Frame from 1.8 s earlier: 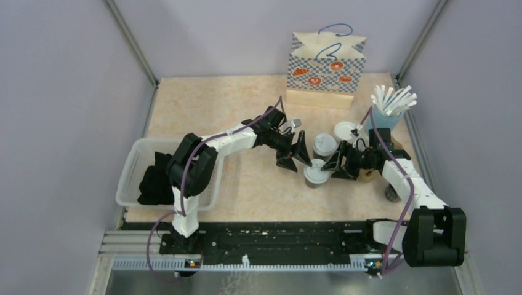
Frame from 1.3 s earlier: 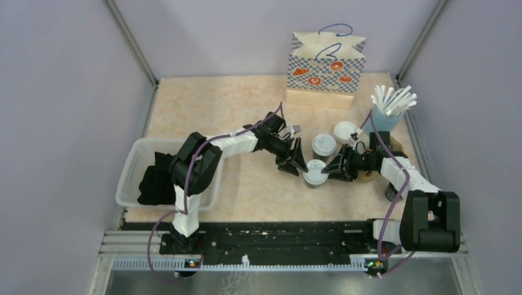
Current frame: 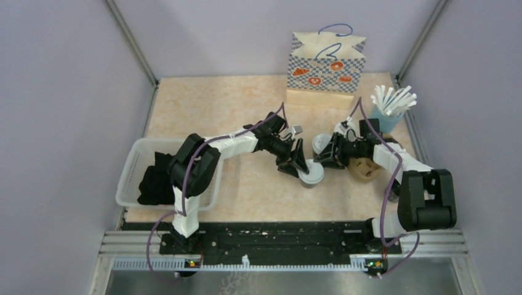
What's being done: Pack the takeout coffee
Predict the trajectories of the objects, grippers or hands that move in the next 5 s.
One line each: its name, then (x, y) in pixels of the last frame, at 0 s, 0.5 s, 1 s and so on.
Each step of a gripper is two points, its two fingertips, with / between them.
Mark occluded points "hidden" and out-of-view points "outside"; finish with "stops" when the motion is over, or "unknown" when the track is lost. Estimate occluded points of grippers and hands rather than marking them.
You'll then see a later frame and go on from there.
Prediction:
robot's left gripper: (300, 176)/(309, 173) (292, 172)/(305, 167) (292, 177)/(301, 173) (293, 171)/(305, 167) (293, 173)/(304, 169) (292, 174)/(304, 170) (293, 174)/(302, 171) (294, 165)/(307, 161) (295, 172)/(304, 169) (292, 174)/(305, 169) (292, 176)/(301, 172)
robot's right gripper: (314, 160)/(320, 165) (319, 163)/(327, 171) (316, 173)/(321, 179) (318, 166)/(324, 174) (315, 174)/(318, 178) (312, 173)/(319, 179) (312, 178)/(315, 182) (312, 171)/(319, 178) (311, 170)/(316, 176) (311, 176)/(321, 184) (311, 182)/(316, 187)

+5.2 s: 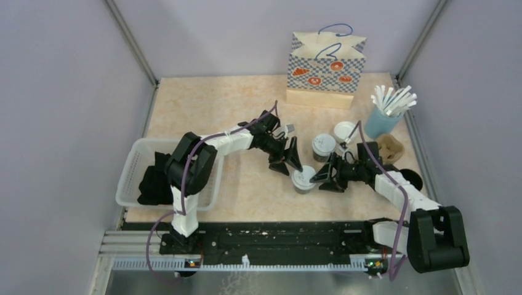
lidded coffee cup: (304, 179) (304, 180) (312, 180) (321, 180) stops
robot's left gripper: (290, 174)/(302, 170) (288, 175)/(302, 171) (304, 180)/(316, 176) (301, 172)/(318, 170) (278, 151)/(297, 157) (263, 145)/(283, 153) (262, 144)/(282, 152) (264, 143)/(284, 151) (264, 143)/(284, 150) (259, 140)/(279, 147) (259, 140)/(278, 147)
robot's right gripper: (311, 180)/(319, 187) (315, 167)/(326, 175) (333, 146)/(348, 151) (344, 148)/(363, 155) (339, 104)/(360, 112) (332, 48)/(348, 58) (331, 50)/(348, 59) (352, 121)/(373, 132) (354, 153)/(363, 161) (360, 152)/(366, 159) (362, 154)/(364, 156)

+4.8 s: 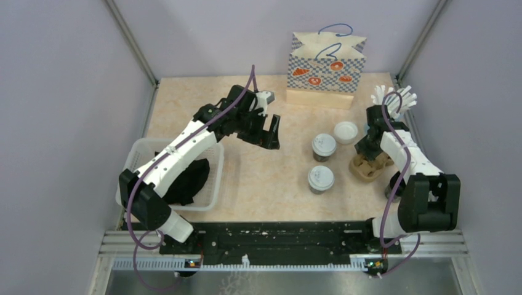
checkered paper bag: (325, 71) (325, 71) (325, 71) (325, 71) (325, 70) (326, 69) (330, 69) (321, 75) (292, 98) (270, 134) (268, 136)
cardboard cup carrier: (376, 157) (377, 158) (379, 153) (374, 140) (369, 138) (368, 146) (366, 146) (364, 146) (359, 145) (353, 127) (343, 82)
robot's left gripper: (259, 140)/(279, 147) (259, 140)/(279, 147) (260, 141)/(280, 147) (264, 89)/(285, 89) (276, 58)/(296, 55) (290, 57)/(299, 56) (297, 63)/(297, 63) (294, 72)/(294, 72) (267, 98)/(267, 98) (240, 145)/(251, 149) (240, 143)/(263, 135)
robot's right gripper: (361, 153)/(365, 158) (365, 156)/(365, 156) (367, 152)/(367, 152) (362, 131)/(362, 131) (357, 154)/(358, 154) (357, 157)/(357, 157) (356, 156)/(356, 156) (354, 155)/(355, 155) (351, 155)/(352, 155) (346, 140)/(346, 140) (337, 98)/(337, 98)

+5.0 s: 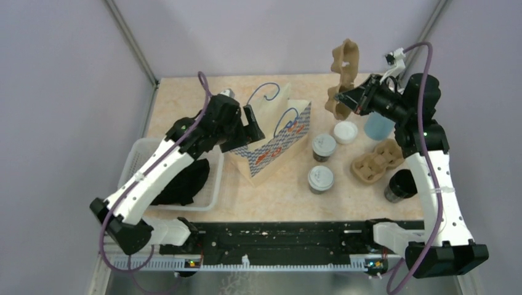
cardboard cup carrier: (343, 79) (291, 75) (257, 77) (251, 89) (257, 103) (264, 116) (266, 117) hidden hidden hidden hidden
robot's left gripper: (241, 144)/(263, 136) (245, 138)/(249, 137) (250, 140)/(251, 140) (252, 139)/(253, 139) (250, 138)/(250, 138) (246, 136)/(246, 136) (241, 130)/(241, 130) (240, 130)/(240, 130) (240, 131)/(240, 131) (238, 134)/(243, 134) (238, 131)/(239, 131)
robot's right gripper: (336, 94)/(336, 94) (297, 76)/(297, 76) (269, 109)/(269, 109) (259, 115)/(259, 115) (267, 128)/(267, 128) (285, 132)/(285, 132) (289, 133)/(288, 133) (289, 144)/(287, 126) (280, 122)/(298, 101) (286, 115)/(312, 113) (297, 116)/(301, 116)

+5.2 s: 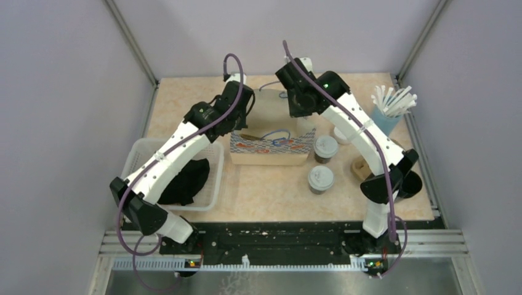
checkered paper bag: (272, 130) (270, 130) (267, 125) (261, 124) (258, 125) (260, 122) (262, 126) (260, 132) (260, 136) (260, 139) (261, 143)
cardboard cup carrier: (265, 143) hidden (263, 142) (264, 136) (261, 135) (258, 133) (259, 139) (264, 145) (265, 146) stops
robot's left gripper: (237, 120)/(237, 120) (232, 135)/(232, 135) (239, 137)/(243, 137) (219, 112)/(245, 112) (224, 114)/(243, 114) (240, 100)/(242, 100) (241, 105)/(241, 105) (247, 108)/(247, 108) (247, 109)/(247, 109) (246, 107)/(246, 107) (239, 112)/(239, 112)
robot's right gripper: (299, 111)/(299, 111) (298, 102)/(299, 102) (285, 78)/(285, 78) (279, 80)/(279, 80) (270, 81)/(270, 81) (270, 76)/(270, 76) (276, 68)/(288, 65) (288, 98)/(312, 104) (283, 102)/(299, 106) (292, 91)/(292, 91) (280, 87)/(281, 87)

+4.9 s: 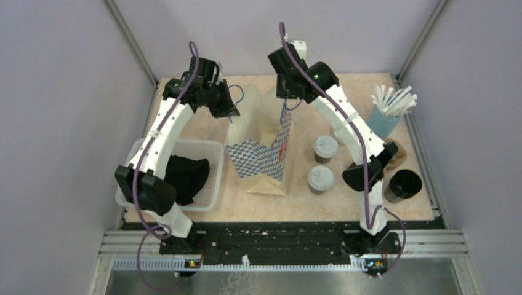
checkered paper bag: (260, 143) (267, 149) (255, 127) (258, 127) (257, 130) (256, 131) (265, 131) (269, 129) (272, 127) (276, 119) (277, 114)
cardboard cup carrier: (267, 148) hidden (250, 135) (255, 138) (258, 140) (259, 144) (270, 141) (270, 139) (271, 138) (273, 132) hidden
robot's left gripper: (239, 114)/(239, 114) (228, 131)/(228, 131) (235, 109)/(235, 109) (237, 106)/(237, 106) (242, 106)/(242, 106) (243, 114)/(246, 113) (250, 100)/(265, 97) (223, 127)/(244, 120) (240, 149)/(256, 139) (239, 107)/(258, 100) (239, 118)/(258, 111)
robot's right gripper: (284, 91)/(285, 91) (264, 92)/(265, 91) (277, 88)/(277, 88) (280, 80)/(281, 79) (294, 75)/(322, 71) (285, 108)/(310, 106) (264, 129)/(288, 126) (298, 117)/(326, 109) (323, 146)/(351, 143) (314, 151)/(341, 146) (307, 169)/(332, 161)

